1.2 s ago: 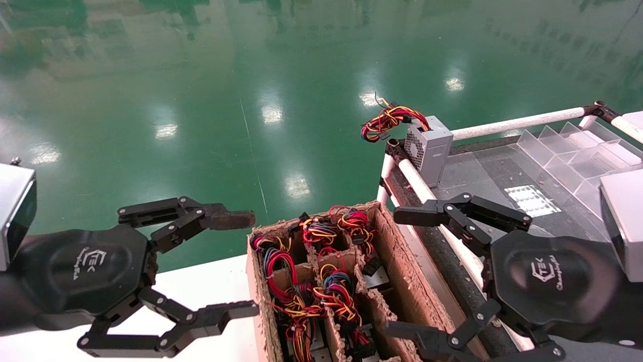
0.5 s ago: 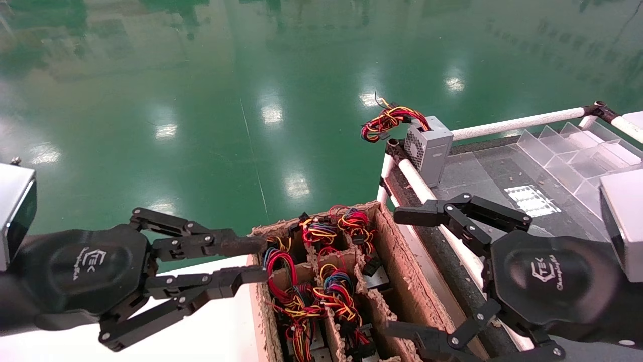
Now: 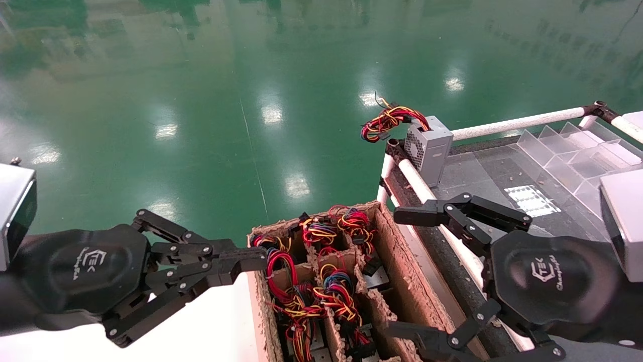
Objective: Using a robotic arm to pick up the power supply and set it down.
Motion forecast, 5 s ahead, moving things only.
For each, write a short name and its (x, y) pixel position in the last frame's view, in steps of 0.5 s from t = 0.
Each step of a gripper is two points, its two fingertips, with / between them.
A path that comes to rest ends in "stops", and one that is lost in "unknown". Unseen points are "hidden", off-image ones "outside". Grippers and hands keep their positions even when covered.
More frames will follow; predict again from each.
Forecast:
grey power supply with coloured cables: (364, 253) (364, 253) (364, 253) (364, 253) (364, 253) (364, 253) (377, 222) (393, 183) (426, 149) (475, 131) (495, 142)
robot's left gripper: (267, 265)/(267, 255) (267, 265)/(267, 254) (264, 283)/(264, 239) (253, 309)/(254, 220) (245, 322)/(248, 213) stops
robot's right gripper: (388, 327)/(393, 236) (382, 296)/(394, 225) (346, 244)/(366, 207) (338, 239)/(357, 206) (348, 237)/(361, 212) (352, 231)/(358, 219) (360, 214)/(362, 210) (390, 144)/(393, 140) (451, 59)/(454, 54) (510, 49)/(514, 45) (515, 68)/(519, 65)

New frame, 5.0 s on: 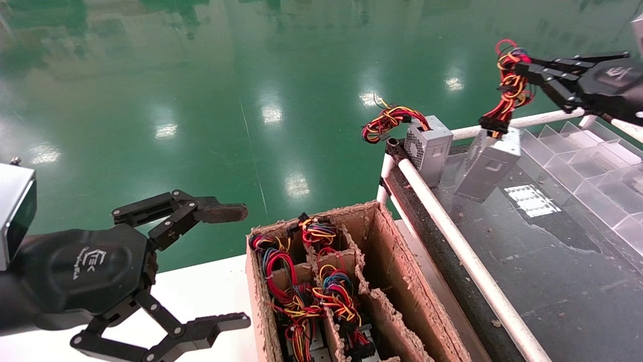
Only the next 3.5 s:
grey power supply with coloured cables: (495, 142) (472, 142) (469, 130) (465, 125) (464, 129) (452, 134) stops
robot's right gripper: (515, 68)/(519, 65) (490, 69)/(494, 66) (479, 59)/(482, 56) (467, 55)/(471, 52) (467, 63)/(471, 60) (461, 70)/(471, 63) (469, 48)/(493, 36) (466, 45)/(501, 26)

